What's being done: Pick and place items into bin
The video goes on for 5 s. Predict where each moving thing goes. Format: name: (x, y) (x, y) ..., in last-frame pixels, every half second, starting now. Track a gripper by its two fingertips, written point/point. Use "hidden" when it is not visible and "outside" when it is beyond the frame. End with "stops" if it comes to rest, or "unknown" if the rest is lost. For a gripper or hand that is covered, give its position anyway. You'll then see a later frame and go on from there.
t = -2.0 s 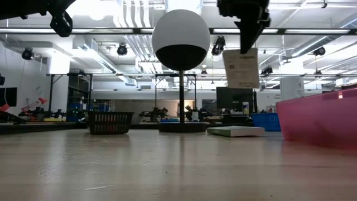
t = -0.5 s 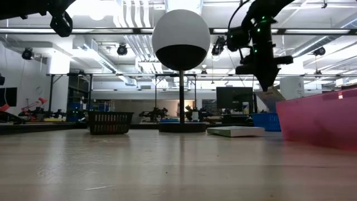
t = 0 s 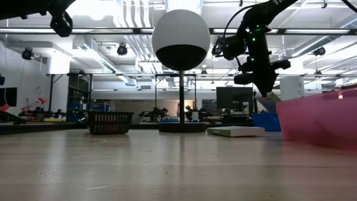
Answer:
white and green Acer box: (235, 131) (235, 131) (235, 131) (235, 131) (235, 131) (235, 131) (235, 131) (235, 131) (235, 131) (235, 131) (221, 132)
robot's left gripper: outside outside outside outside outside outside outside outside outside (97, 10)/(96, 8) (111, 13)/(110, 11)
robot's right gripper: (266, 96)/(267, 96) (264, 96)/(269, 94) (263, 93)/(269, 91) (234, 64)/(238, 65) (227, 60)/(229, 61) (217, 74)/(218, 74) (249, 114)/(249, 114) (252, 121)/(252, 121) (245, 118)/(245, 118) (247, 120)/(247, 120) (258, 133)/(258, 133)

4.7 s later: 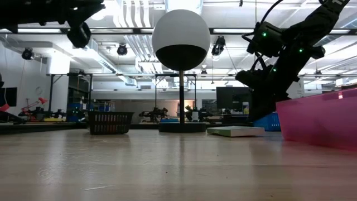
white and green Acer box: (235, 131) (212, 133) (188, 135) (173, 136) (163, 138) (161, 138) stops
robot's left gripper: (105, 9)/(105, 6) (112, 13)/(111, 11) (107, 9)/(106, 6) (106, 9)/(105, 6) (102, 6)/(102, 3) (122, 33)/(122, 30) (110, 72)/(116, 50) (114, 99)/(123, 73) (127, 101)/(135, 79) (128, 101)/(137, 79) (130, 101)/(139, 79)
robot's right gripper: (248, 121)/(248, 121) (247, 134)/(247, 134) (214, 135)/(214, 135) (198, 130)/(198, 130) (194, 81)/(194, 81) (197, 39)/(197, 39) (197, 37)/(196, 39) (201, 28)/(193, 35) (202, 54)/(189, 57) (197, 112)/(180, 104) (189, 146)/(170, 132)

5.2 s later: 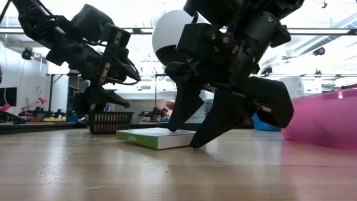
white and green Acer box: (160, 137) (163, 138) (164, 135) (156, 118) (151, 108) (159, 75) (168, 75) (172, 100) stops
robot's left gripper: (130, 101)/(139, 78) (122, 125)/(133, 104) (135, 146)/(148, 124) (135, 138)/(146, 114) (134, 133)/(144, 108) (134, 123)/(141, 93) (147, 94)/(149, 60) (150, 91)/(151, 57) (149, 92)/(151, 58) (150, 90)/(152, 57) (152, 87)/(153, 52)
robot's right gripper: (189, 145)/(171, 131) (189, 144)/(171, 130) (186, 141)/(170, 126) (157, 89)/(152, 82) (158, 88)/(151, 80) (160, 92)/(151, 81) (152, 79)/(149, 70) (162, 87)/(158, 81) (175, 93)/(171, 87) (184, 48)/(185, 51) (190, 30)/(196, 43)

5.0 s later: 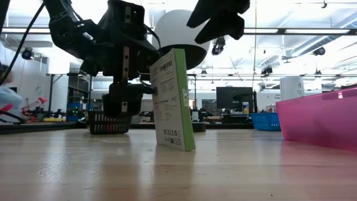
white and green Acer box: (172, 100) (174, 100) (175, 100) (176, 102) (177, 102) (174, 97) (181, 69) (213, 33) (250, 40) (259, 58) (266, 74)
robot's left gripper: (152, 87)/(153, 52) (155, 88)/(156, 54) (157, 89)/(158, 56) (156, 90)/(158, 58) (156, 90)/(157, 58) (154, 78)/(152, 44) (145, 7)/outside outside outside outside outside
robot's right gripper: (190, 30)/(196, 43) (200, 1)/(207, 28) (182, 24)/(196, 48) (172, 53)/(190, 69) (170, 82)/(188, 92) (167, 71)/(172, 75) (175, 53)/(177, 55) (209, 10)/(210, 12) (252, 27)/(253, 27) (253, 46)/(253, 46) (263, 71)/(264, 71)

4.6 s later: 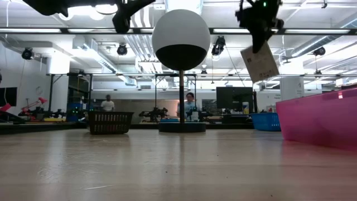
white and green Acer box: (260, 62) (268, 76) (275, 91) (279, 98) (279, 100) (281, 104) (279, 106) hidden hidden hidden hidden
robot's right gripper: (255, 52)/(255, 51) (263, 73)/(264, 73) (274, 88)/(275, 88) (275, 89)/(275, 89) (274, 93)/(275, 93) (276, 97)/(278, 95) (275, 98)/(279, 94) (266, 99)/(272, 95) (237, 95)/(243, 96) (219, 50)/(219, 57) outside

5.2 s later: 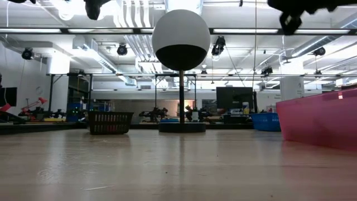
robot's left gripper: outside outside (106, 0)/(105, 0) (93, 19)/(93, 19) (86, 37)/(86, 37) stops
robot's right gripper: (264, 3)/(264, 3) (287, 22)/(287, 22) (281, 39)/(281, 39) (283, 33)/(283, 33) (283, 33)/(283, 33) (283, 40)/(283, 40) stops

